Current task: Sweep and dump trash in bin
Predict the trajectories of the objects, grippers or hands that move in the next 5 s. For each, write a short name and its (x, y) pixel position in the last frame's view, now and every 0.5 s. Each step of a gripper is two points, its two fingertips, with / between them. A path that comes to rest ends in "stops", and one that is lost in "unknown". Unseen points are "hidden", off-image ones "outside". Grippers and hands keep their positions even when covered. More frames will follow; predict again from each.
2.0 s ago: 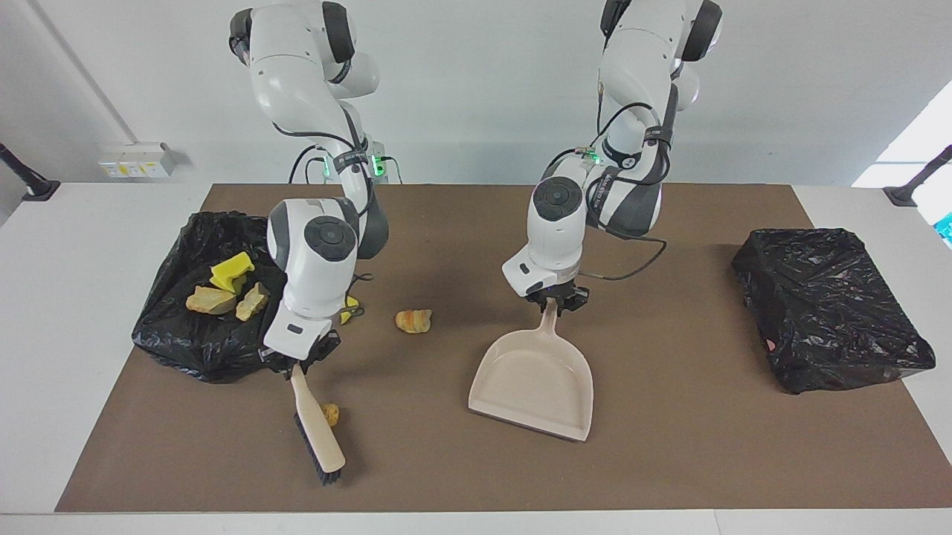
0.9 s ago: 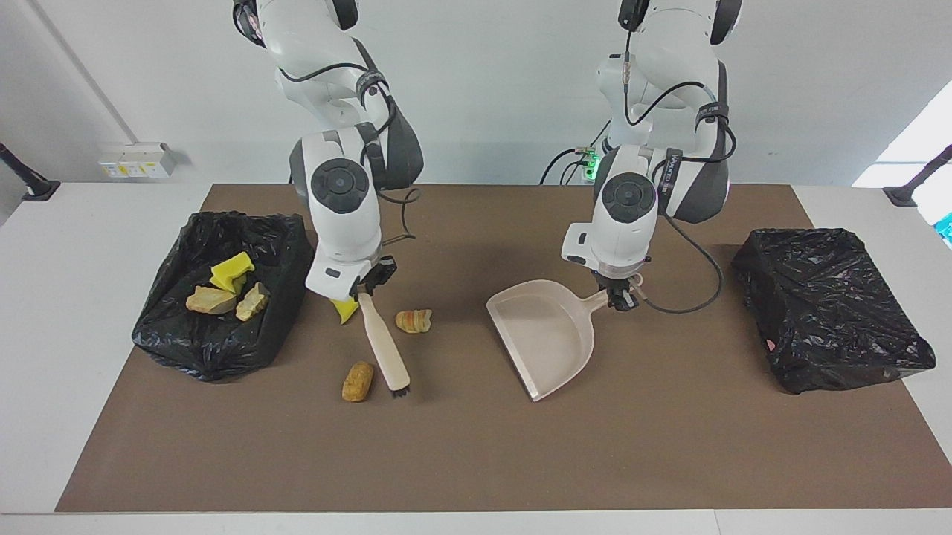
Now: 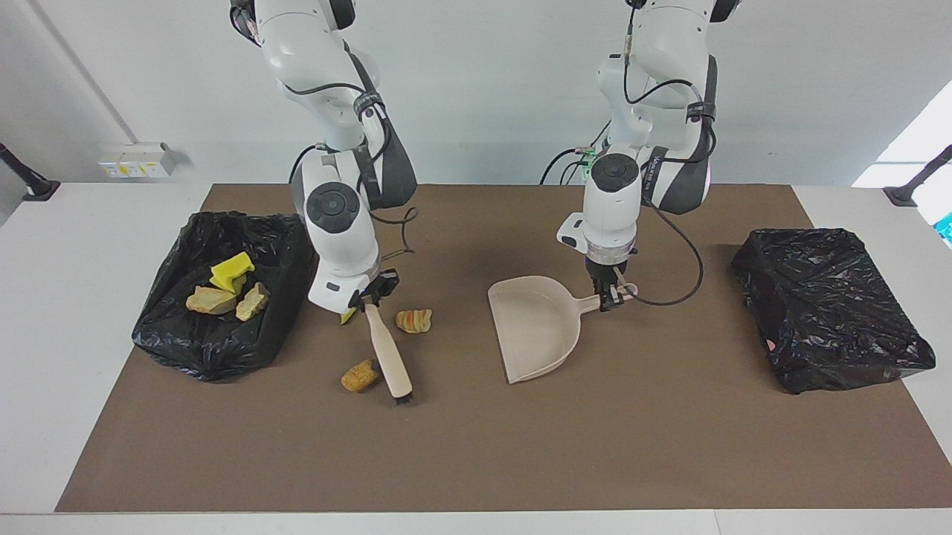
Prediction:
beige hand brush: (388, 352) (421, 333) (358, 359) (370, 364) (444, 336) (505, 311) (475, 307) (374, 304) (336, 297) (335, 297) (368, 306)
brown oval bread roll: (360, 376) (360, 375) (360, 373) (395, 355) (460, 328) (522, 301) (535, 296) stops
yellow sponge piece: (344, 306) (344, 306) (344, 306) (344, 306) (344, 306) (344, 306) (344, 306) (344, 306) (344, 305) (351, 305) (380, 311)
robot's right gripper: (363, 309)/(375, 304) (395, 291)/(406, 287) (319, 316)/(332, 314) (351, 318)/(363, 315) (418, 294)/(429, 291) (491, 266)/(501, 262) (462, 263)/(473, 259) (371, 254)/(383, 254) (322, 256)/(333, 257) (328, 251)/(339, 252) (362, 265)/(373, 264)

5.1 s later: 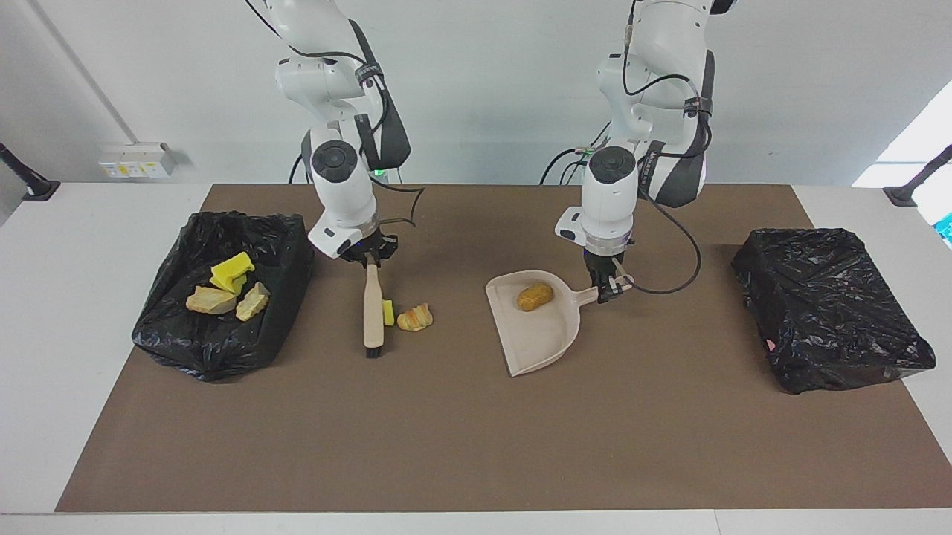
beige hand brush: (373, 308) (431, 311) (485, 295) (516, 290) (524, 291) (485, 264) (485, 232) (505, 220) (526, 231) stops
beige dustpan: (534, 318) (534, 318) (535, 319) (536, 321) (538, 325) (547, 332) (581, 341) (643, 335) (743, 314) (824, 289) (882, 261)
brown oval bread roll: (535, 296) (535, 296) (535, 297) (544, 305) (544, 307) (550, 313) (581, 321) (636, 314) (726, 295) (803, 269) (866, 240)
golden pastry piece: (415, 317) (456, 306) (499, 293) (519, 293) (512, 296) (515, 305) (540, 316) (593, 314) (686, 302) (767, 277) (828, 244)
yellow sponge piece: (385, 312) (442, 315) (497, 299) (533, 285) (536, 288) (537, 297) (564, 304) (615, 298) (705, 281) (784, 257) (847, 227)
robot's left gripper: (597, 291)/(603, 301) (597, 291)/(603, 301) (597, 291)/(603, 301) (598, 291)/(604, 301) (599, 291)/(606, 301) (602, 292)/(610, 302) (627, 293)/(638, 301) (683, 273)/(698, 281) (756, 247)/(773, 253) (830, 217)/(847, 222) (904, 189)/(921, 195)
robot's right gripper: (367, 266)/(378, 265) (422, 269)/(432, 268) (473, 253)/(483, 251) (506, 249)/(517, 245) (504, 244)/(515, 241) (465, 218)/(477, 216) (473, 189)/(485, 188) (502, 178)/(512, 177) (519, 197)/(529, 196) (515, 203)/(533, 202) (502, 189)/(539, 189)

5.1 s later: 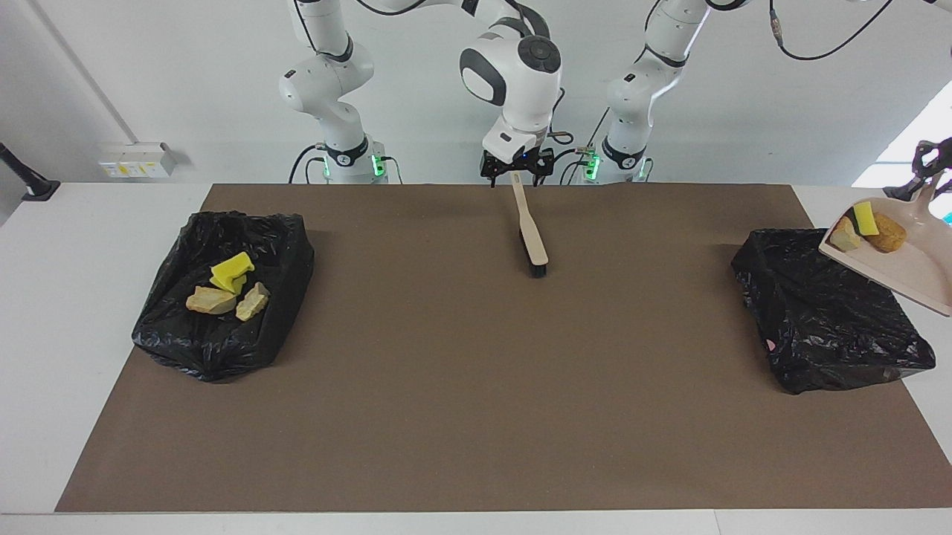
beige dustpan: (898, 253) (884, 253) (876, 266) (876, 259) (899, 242) (902, 243) (866, 262) (792, 294) (730, 320) (616, 345) (550, 352)
brown oval bread roll: (884, 232) (884, 232) (844, 267) (813, 283) (812, 284) (812, 284) (812, 284) hidden (812, 284) stops
golden pastry piece: (845, 235) (832, 230) (801, 251) (790, 260) (790, 260) (790, 260) (790, 260) hidden (790, 260) stops
yellow sponge piece: (864, 218) (857, 220) (831, 237) (821, 253) (825, 251) (818, 252) (812, 253) hidden (812, 253) stops
robot's left gripper: (916, 190)/(933, 196) (946, 190)/outside (950, 209)/outside outside outside outside (946, 190)/outside (802, 228)/(820, 234) (676, 264)/(693, 266) (562, 291)/(576, 291) (528, 283)/(542, 284)
robot's right gripper: (493, 185)/(532, 184) (445, 172)/(489, 164) (354, 182)/(402, 169) (273, 188)/(327, 178) (217, 190)/(272, 187) (204, 188)/(259, 187) (203, 187)/(257, 187) (209, 184)/(264, 183) stops

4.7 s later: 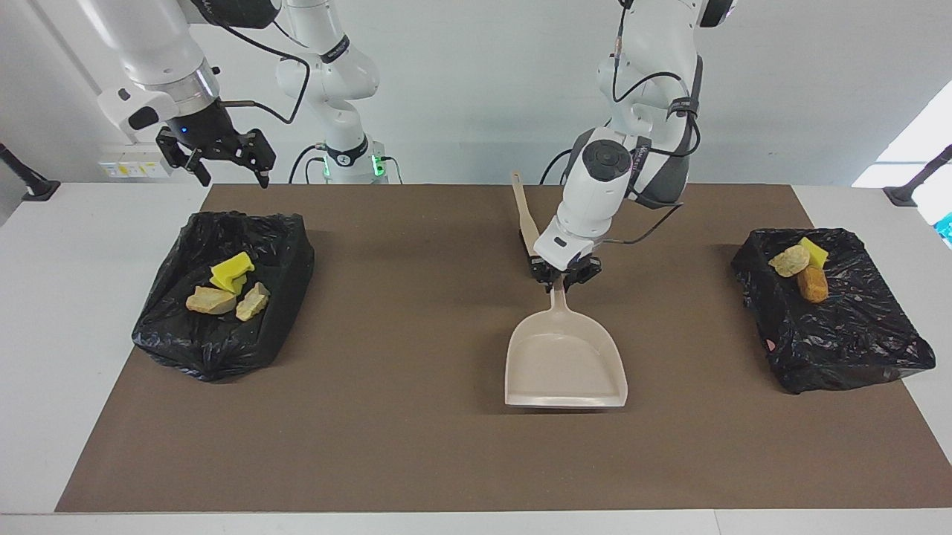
beige dustpan: (564, 355) (540, 349) (517, 351) (523, 352) stops
robot's left gripper: (547, 290)/(561, 290) (521, 284)/(535, 285) (512, 289)/(525, 290) (513, 290)/(526, 291) (518, 300)/(553, 296) (565, 316)/(606, 307) (647, 281)/(692, 275) (712, 260)/(761, 261) (750, 225)/(802, 225) (759, 188)/(813, 189) (758, 187)/(812, 188)

